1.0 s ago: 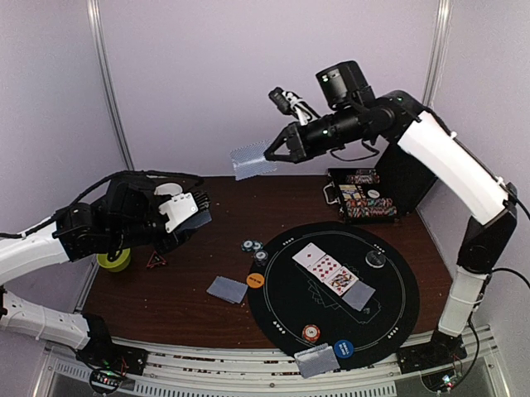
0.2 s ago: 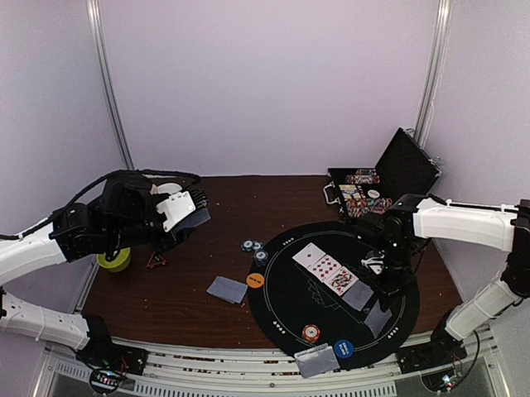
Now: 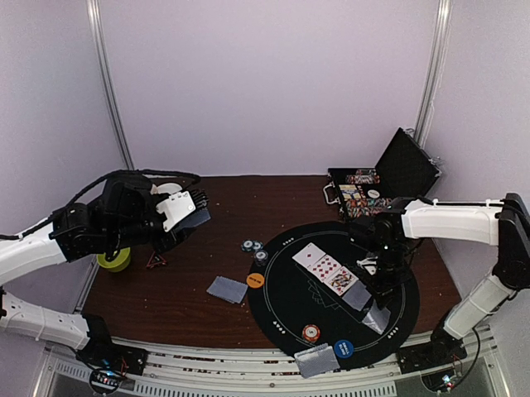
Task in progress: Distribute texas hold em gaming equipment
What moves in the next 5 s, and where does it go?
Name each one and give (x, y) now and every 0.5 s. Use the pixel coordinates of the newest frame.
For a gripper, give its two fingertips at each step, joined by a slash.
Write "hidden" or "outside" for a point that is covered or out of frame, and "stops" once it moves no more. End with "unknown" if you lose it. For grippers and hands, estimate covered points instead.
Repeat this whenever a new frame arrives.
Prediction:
deck of blue-backed cards: (192, 218) (192, 219) (192, 219) (191, 218) (190, 217) (193, 219) (206, 227) (201, 236) (196, 245) stops
left gripper: (204, 201)/(191, 228) (205, 202)/(191, 229) (203, 201)/(191, 229) (203, 201)/(190, 228) (202, 199)/(190, 227) (204, 200)/(193, 229) (217, 208)/(208, 240) (210, 223)/(203, 246) (205, 236)/(201, 252) (207, 225)/(202, 240) (173, 187)/(172, 203)
right gripper: (379, 309)/(382, 307) (365, 309)/(384, 301) (363, 307)/(384, 300) (363, 306)/(384, 299) (363, 305)/(383, 298) (360, 286)/(376, 280) (353, 246)/(365, 242) (357, 245)/(370, 241) (361, 244)/(373, 240) (355, 237)/(370, 232) (366, 202)/(377, 206)

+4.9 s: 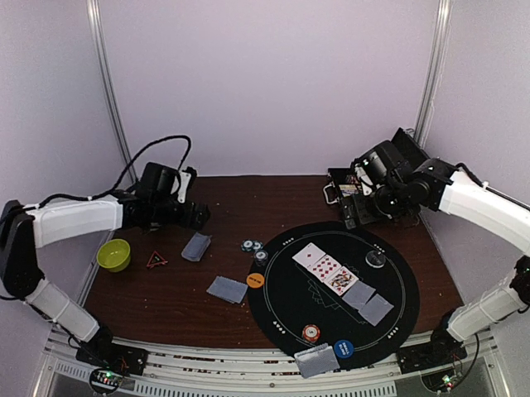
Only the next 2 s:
left gripper: (206, 211)/(201, 226) (121, 178)/(126, 195) (109, 233)/(117, 247) (124, 234)/(129, 248) (139, 234)/(141, 248)
right gripper: (349, 228)/(366, 223) (402, 180)/(402, 196) (413, 232)/(409, 248) (406, 228)/(403, 244) (398, 222)/(396, 239)

